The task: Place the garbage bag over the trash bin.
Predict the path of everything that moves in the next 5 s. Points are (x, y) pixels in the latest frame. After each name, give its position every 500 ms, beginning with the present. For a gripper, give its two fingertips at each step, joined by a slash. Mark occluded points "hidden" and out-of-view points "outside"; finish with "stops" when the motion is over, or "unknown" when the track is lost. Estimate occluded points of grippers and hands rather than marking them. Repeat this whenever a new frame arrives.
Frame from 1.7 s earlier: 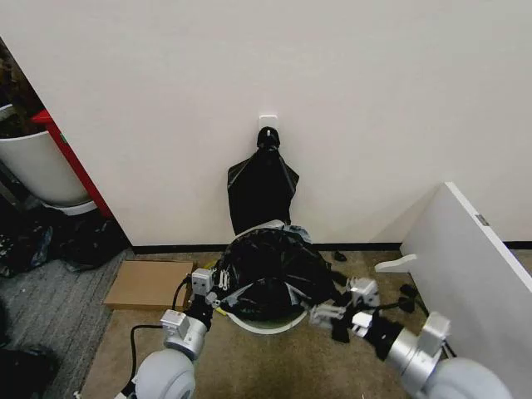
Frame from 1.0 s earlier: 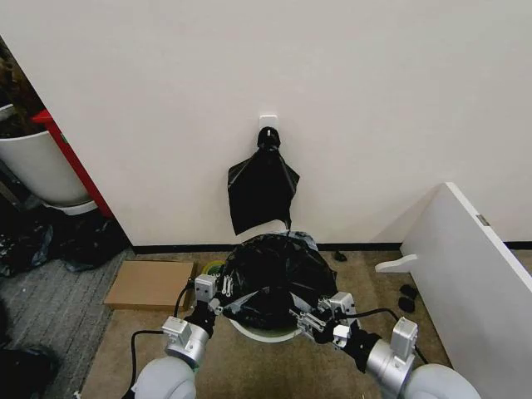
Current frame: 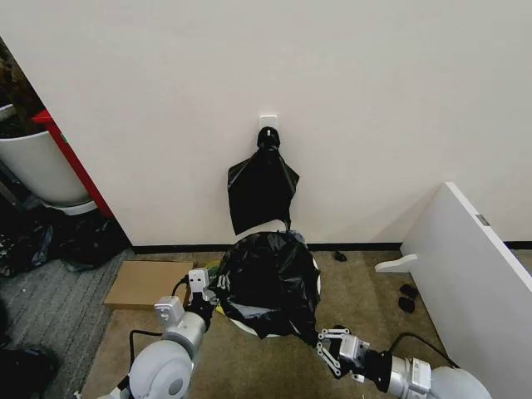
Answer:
black garbage bag: (268, 285) (273, 291) (279, 291) (281, 287) (275, 287) (269, 283) (270, 280) (274, 285) (278, 289) (282, 293) (285, 296)
light green trash bin: (268, 287) (274, 290) (279, 290) (279, 287) (274, 287) (269, 284) (270, 283) (274, 287) (278, 291) (282, 294) (284, 298)
robot's left gripper: (227, 266)/(228, 266) (227, 266)/(228, 266) (236, 269)/(237, 269) (237, 272)/(238, 272) (234, 273)/(235, 273) (223, 260)/(224, 260) (235, 253)/(236, 253) (237, 255)/(238, 256) (240, 258)/(241, 258) stops
robot's right gripper: (295, 332)/(295, 332) (289, 354)/(289, 354) (295, 343)/(295, 343) (313, 332)/(313, 333) (305, 339)/(305, 344) (318, 335)/(316, 372) (359, 237)/(342, 250) (336, 249)/(323, 256) (329, 252)/(321, 256) (326, 256)/(326, 256) (327, 252)/(327, 252)

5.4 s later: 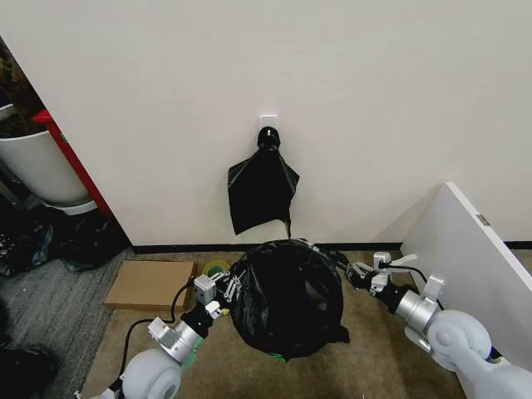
black garbage bag: (287, 298) (280, 293) (278, 286) (290, 285) (306, 298) (307, 308) (307, 309) (306, 312) (305, 311) (297, 303) (284, 286)
light green trash bin: (286, 300) (280, 294) (278, 288) (290, 287) (304, 298) (305, 306) (305, 308) (304, 310) (303, 310) (296, 304) (283, 288)
robot's left gripper: (246, 258)/(247, 259) (242, 261)/(243, 261) (238, 260)/(238, 260) (255, 256)/(256, 256) (272, 263)/(273, 264) (269, 272)/(270, 273) (268, 273)/(269, 274) (268, 275)/(269, 275) (267, 276)/(268, 277) (256, 271)/(257, 271) (245, 266)/(246, 266)
robot's right gripper: (330, 255)/(330, 255) (347, 250)/(342, 251) (347, 247)/(337, 250) (305, 276)/(305, 276) (287, 283)/(287, 283) (293, 288)/(293, 288) (293, 290)/(293, 290) (289, 289)/(289, 289) (287, 290)/(287, 290) (287, 283)/(284, 285) (323, 253)/(300, 262)

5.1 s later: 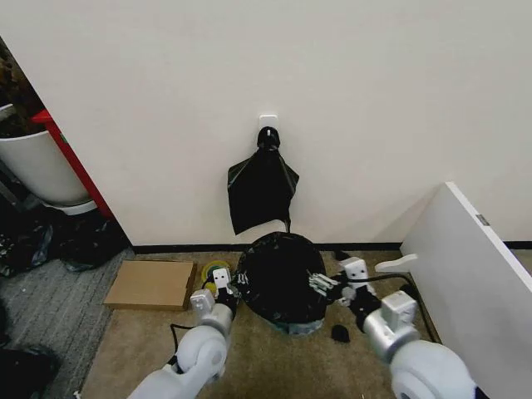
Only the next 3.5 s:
black garbage bag: (282, 283) (281, 287) (274, 288) stops
light green trash bin: (281, 284) (280, 291) (273, 293) stops
robot's left gripper: (245, 267)/(246, 267) (245, 278)/(246, 278) (234, 277)/(240, 275) (224, 281)/(244, 273) (209, 260)/(243, 264) (167, 266)/(209, 270) (166, 281)/(210, 284) unknown
robot's right gripper: (331, 251)/(305, 261) (345, 255)/(311, 266) (341, 256)/(308, 267) (338, 257)/(305, 268) (368, 243)/(333, 247) (420, 271)/(378, 272) (416, 273)/(372, 276) unknown

